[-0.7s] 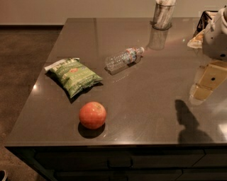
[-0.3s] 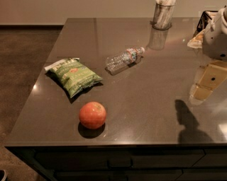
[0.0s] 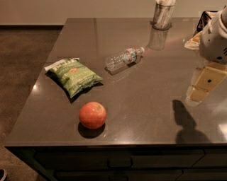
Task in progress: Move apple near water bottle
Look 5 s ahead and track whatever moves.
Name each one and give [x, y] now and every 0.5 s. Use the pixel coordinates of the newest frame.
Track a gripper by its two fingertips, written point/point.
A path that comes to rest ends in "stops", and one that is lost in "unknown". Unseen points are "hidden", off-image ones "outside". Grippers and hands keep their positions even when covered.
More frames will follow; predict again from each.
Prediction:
red apple: [93, 115] [93, 115] [93, 115] [93, 115] [93, 115] [93, 115] [93, 115] [94, 110] [99, 96] [105, 84] [110, 77]
robot gripper: [190, 104]/[186, 46] [180, 113]/[175, 55] [167, 122]/[162, 65] [151, 131]/[146, 75] [136, 143]/[131, 88] [113, 149]/[109, 94] [98, 145]/[95, 95] [92, 133]/[90, 91] [97, 114]/[96, 81] [102, 99]/[101, 71] [107, 91]/[107, 65]

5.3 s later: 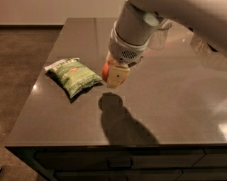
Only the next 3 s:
red apple: [114, 73] [122, 66] [127, 61] [130, 64] [132, 67] [134, 69] [134, 69]
robot gripper: [111, 87]/[110, 60] [118, 79]/[119, 54] [123, 72]/[124, 49] [125, 75]/[127, 53] [127, 78]/[129, 56] [129, 80]/[131, 58] [129, 80]/[132, 59]

